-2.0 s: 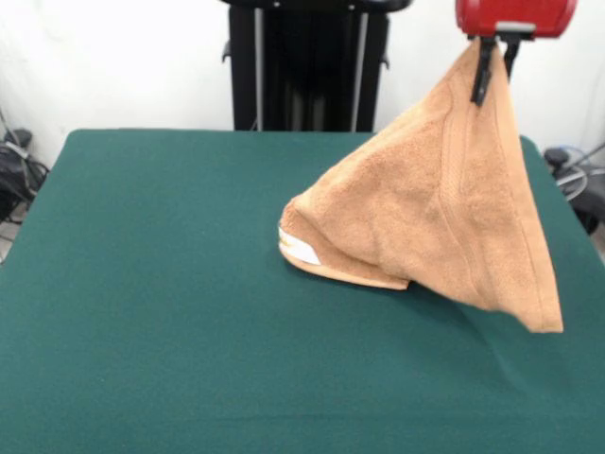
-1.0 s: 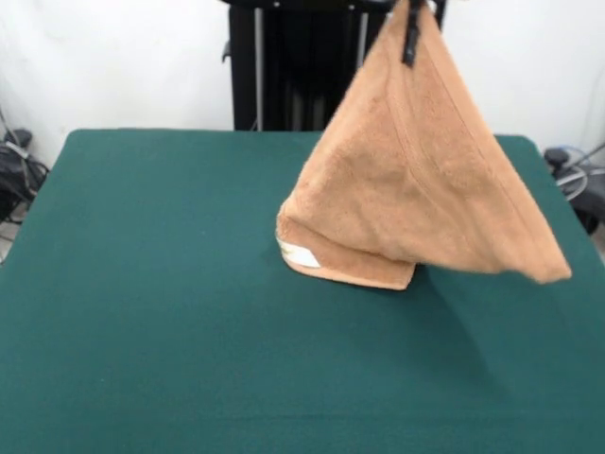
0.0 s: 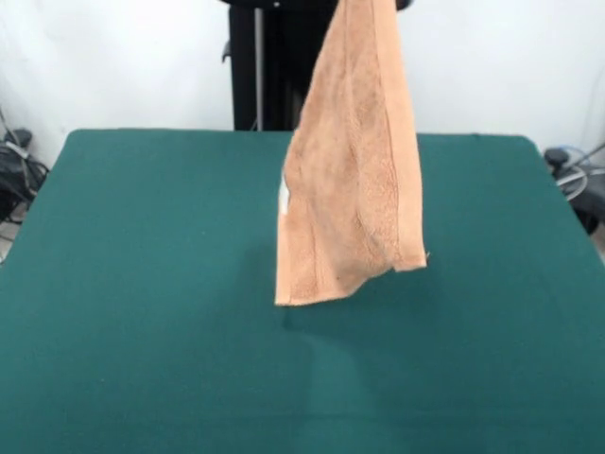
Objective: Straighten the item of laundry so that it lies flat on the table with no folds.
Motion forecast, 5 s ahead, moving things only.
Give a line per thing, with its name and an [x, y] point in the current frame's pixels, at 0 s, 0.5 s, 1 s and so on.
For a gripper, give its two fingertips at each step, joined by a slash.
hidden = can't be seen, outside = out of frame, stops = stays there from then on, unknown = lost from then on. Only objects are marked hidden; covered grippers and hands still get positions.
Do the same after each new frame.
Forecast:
orange towel: [351, 166] [312, 138] [230, 113] [174, 124] [150, 198] [178, 299] [229, 336] [243, 364] [239, 371] stops
gripper: outside outside outside outside outside [173, 136]/[173, 136] [353, 229]/[353, 229] [425, 244]/[384, 240] [394, 221]/[356, 217] [350, 223]/[312, 217] [258, 258]/[217, 253]

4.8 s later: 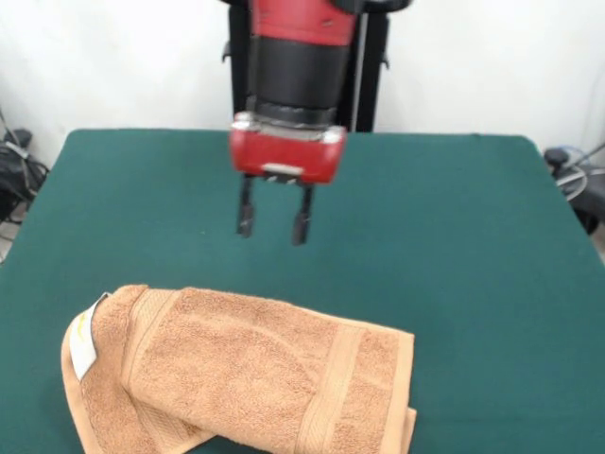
gripper: [292, 243]/[253, 237] [222, 288]/[181, 282] [232, 334]/[190, 330] [258, 345]/[216, 343] [265, 334]/[223, 333] [250, 301]/[207, 300] [239, 297]/[195, 295] [240, 303]/[199, 302] [254, 317]/[215, 319] [265, 345]/[226, 348] [256, 359]/[232, 361]

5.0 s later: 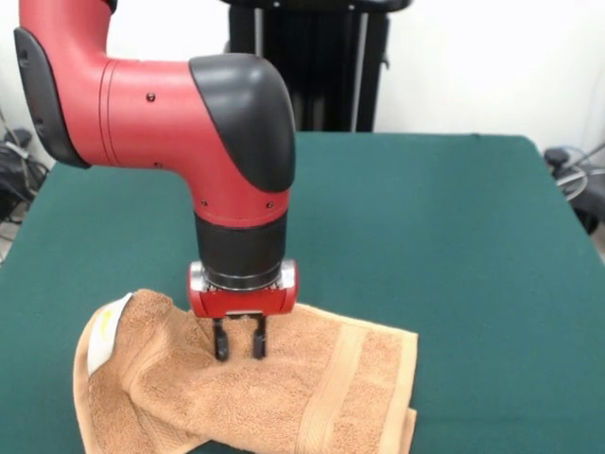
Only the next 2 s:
gripper: [258, 358]/[230, 361] [245, 365]/[245, 365] [247, 360]/[247, 360] [264, 278]/[264, 278] [269, 232]/[268, 232]

